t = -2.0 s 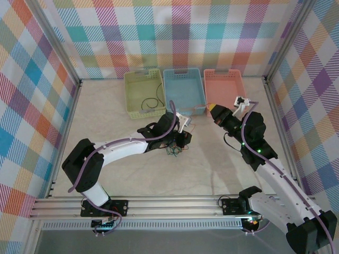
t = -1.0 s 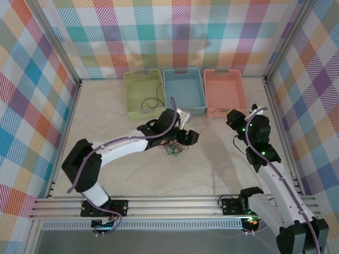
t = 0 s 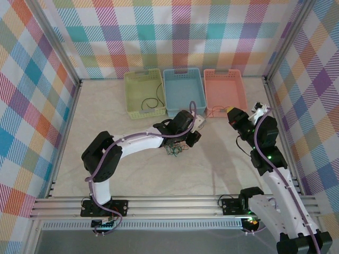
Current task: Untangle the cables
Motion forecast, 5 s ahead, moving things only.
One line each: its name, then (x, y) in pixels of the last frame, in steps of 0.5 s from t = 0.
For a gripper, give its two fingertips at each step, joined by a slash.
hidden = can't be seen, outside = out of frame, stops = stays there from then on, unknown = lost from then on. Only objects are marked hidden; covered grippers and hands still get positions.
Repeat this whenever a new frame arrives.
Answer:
orange cable: (202, 123) (194, 130) (190, 134) (187, 137) stops
black cable: (175, 147) (177, 148) (178, 149) (178, 150) (179, 151) stops
robot's left gripper: (199, 136)/(199, 136) (187, 136)/(187, 137) (186, 141)/(186, 141) stops
robot's right gripper: (229, 108)/(229, 109) (227, 124)/(229, 125) (215, 120)/(220, 121) (195, 132)/(200, 127) (190, 132)/(195, 126) (194, 123)/(198, 120) (223, 114)/(226, 114) (199, 123)/(204, 116) (187, 140)/(191, 130) (183, 132)/(186, 126) (184, 125)/(184, 125)

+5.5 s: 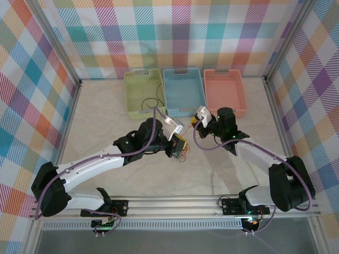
orange cable: (186, 137) (188, 135) (191, 132) (194, 130) (198, 129) (201, 127) (203, 126) (172, 137) stops
robot's left gripper: (186, 142)/(186, 143) (184, 138)/(185, 138) (184, 140)/(184, 140) (184, 140)/(184, 140) (184, 140)/(184, 140) (182, 139)/(182, 139) (181, 138)/(181, 138) (168, 131)/(168, 131) (175, 137)/(175, 137) (173, 132)/(173, 133) (174, 133)/(174, 133)
robot's right gripper: (192, 120)/(192, 120) (196, 118)/(197, 118) (204, 116)/(206, 114) (215, 113)/(218, 111) (227, 112)/(230, 111) (237, 112)/(242, 112) (244, 112)/(247, 112) (250, 113)/(252, 113) (226, 107)/(232, 107) (186, 140)/(188, 133) (173, 148)/(175, 137)

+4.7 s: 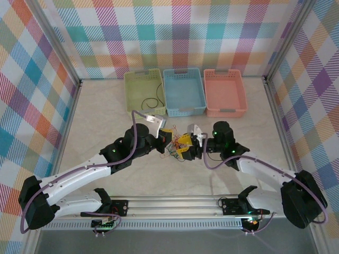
orange cable: (174, 138) (174, 138) (176, 137) (181, 133) (189, 127) (193, 125) (195, 123) (199, 121) (205, 115) (211, 110) (212, 107)
black cable: (178, 151) (178, 151) (178, 151) (179, 151) (181, 151) (183, 151) (184, 150) stops
green cable: (174, 151) (174, 151) (174, 151) (175, 152) (178, 153) (180, 153) (182, 152) (184, 152) stops
robot's left gripper: (173, 132)/(173, 132) (174, 134)/(175, 134) (174, 134)/(175, 134) (166, 129)/(181, 138) (169, 130)/(182, 138) (189, 129)/(194, 133) (192, 131)/(195, 133) (193, 133)/(195, 135) (190, 135)/(192, 137) (189, 135)/(191, 136) (181, 133)/(184, 135)
robot's right gripper: (177, 150)/(179, 141) (172, 147)/(174, 136) (172, 144)/(174, 137) (180, 129)/(180, 129) (193, 113)/(193, 113) (194, 114)/(195, 114) (199, 115)/(199, 115) (202, 107)/(202, 107) (211, 96)/(211, 96) (215, 95)/(215, 95) (221, 84)/(221, 84)

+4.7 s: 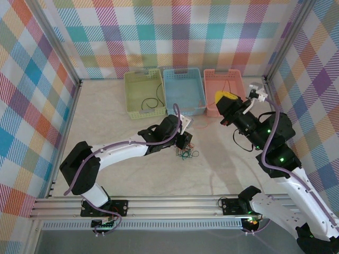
orange cable: (212, 108) (211, 106) (195, 95) (184, 90) (182, 94) stops
robot's left gripper: (188, 135)/(191, 136) (171, 128)/(175, 130) (161, 124)/(165, 125) (160, 123)/(165, 124) (161, 124)/(166, 124) (162, 127)/(166, 127) (162, 130)/(167, 130) (161, 131)/(165, 131) stops
robot's right gripper: (217, 92)/(217, 92) (213, 77)/(214, 77) (199, 59)/(199, 59) (182, 78)/(186, 79) (189, 92)/(196, 91) (184, 127)/(188, 124) (180, 142)/(185, 136) (184, 151)/(188, 145) (184, 145)/(189, 138) (185, 147)/(187, 144) (186, 140)/(186, 139)

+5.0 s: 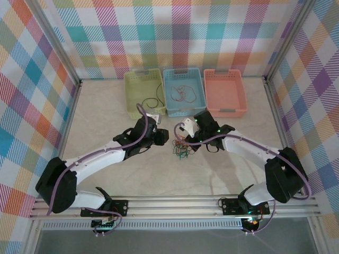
orange cable: (182, 143) (183, 142) (183, 143) (182, 143) (182, 143) (183, 144) (183, 143) (182, 141) (182, 140) (181, 139) (175, 133)
black cable: (183, 148) (183, 146) (183, 145) (182, 146) (182, 146) (182, 146) (183, 145) (183, 144) (183, 143) (183, 142) (202, 134)
green cable: (182, 152) (182, 151) (181, 151) (181, 151) (181, 151) (181, 151) (181, 151) (182, 150) (182, 149) (182, 148) (196, 138)
robot's left gripper: (163, 133)/(167, 133) (170, 139)/(178, 140) (173, 138)/(180, 139) (176, 138)/(178, 138) (176, 137)/(176, 137) (174, 136)/(179, 137) (174, 136)/(181, 137) (175, 140)/(181, 140) (177, 139)/(179, 139) (172, 135)/(172, 135) (146, 128)/(146, 128)
robot's right gripper: (186, 140)/(186, 140) (187, 136)/(187, 136) (184, 136)/(184, 136) (182, 139)/(183, 139) (183, 139)/(183, 138) (183, 137)/(183, 137) (185, 136)/(185, 135) (186, 135)/(186, 134) (185, 135)/(186, 135) (189, 132)/(189, 132) (217, 121)/(217, 121)

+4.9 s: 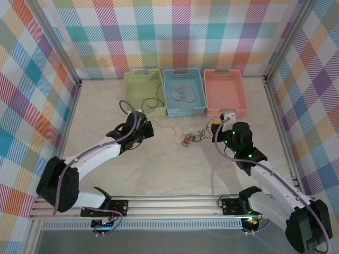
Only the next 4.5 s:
orange cable: (176, 134) (169, 132) (172, 132) (179, 134) (186, 137) (184, 139) (182, 137) (174, 130) (152, 127) (131, 124)
black cable: (200, 134) (209, 133) (204, 140) (204, 141) (204, 141) (204, 141) (203, 142) (197, 148) (193, 151) (189, 153)
green cable: (194, 138) (202, 138) (201, 142) (201, 142) (201, 142) (201, 142) (201, 144) (198, 151) (195, 153) (192, 155)
robot's left gripper: (151, 128)/(151, 128) (132, 124)/(132, 124) (140, 123)/(140, 123) (161, 129)/(161, 129) (172, 135)/(173, 135) (166, 131)/(166, 131) (169, 128)/(169, 128) (153, 115)/(153, 115) (118, 109)/(118, 109) (75, 109)/(75, 109)
robot's right gripper: (212, 123)/(213, 123) (225, 120)/(226, 120) (208, 123)/(217, 122) (176, 148)/(180, 137) (174, 150)/(176, 137) (175, 145)/(176, 141) (174, 145)/(175, 141) (173, 143)/(174, 141) (174, 142)/(175, 140) (177, 138)/(179, 135)

